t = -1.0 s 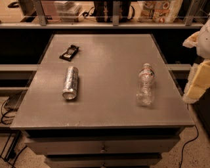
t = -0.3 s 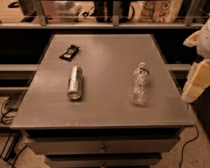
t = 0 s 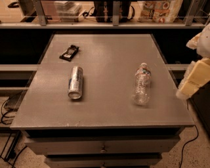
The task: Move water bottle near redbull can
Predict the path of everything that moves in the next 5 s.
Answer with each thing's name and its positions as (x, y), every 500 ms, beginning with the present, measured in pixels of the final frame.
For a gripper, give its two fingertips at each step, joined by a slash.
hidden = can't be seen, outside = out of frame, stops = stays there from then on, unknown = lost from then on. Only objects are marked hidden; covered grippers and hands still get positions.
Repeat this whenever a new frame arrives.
clear plastic water bottle: (142, 85) (142, 85) (144, 85) (144, 85) (144, 85) (144, 85) (143, 84) (144, 83) (138, 83) (129, 74) (121, 69)
robot gripper: (180, 95)/(188, 45) (165, 92)/(191, 54) (158, 89)/(192, 57) (153, 88)/(189, 63) (140, 86)/(181, 73) (130, 88)/(169, 78) (125, 91)/(158, 89) (133, 93)/(151, 90) (133, 94)/(144, 92) (127, 88)/(137, 85) (119, 85)/(131, 82)

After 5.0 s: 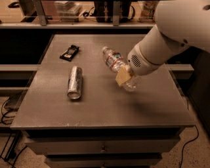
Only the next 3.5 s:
clear plastic water bottle: (121, 69) (111, 71) (102, 73) (91, 77) (87, 79) (84, 81) (77, 82) (58, 101)
silver and blue Red Bull can: (75, 82) (74, 82) (74, 82) (73, 83) (60, 84) (43, 85) (31, 85) (30, 85)
robot gripper: (119, 85)/(131, 82) (110, 86)/(121, 83) (101, 88)/(112, 85) (89, 90)/(101, 87) (83, 92)/(96, 89) (78, 91)/(94, 90) (67, 87)/(93, 90) (50, 80)/(90, 88)

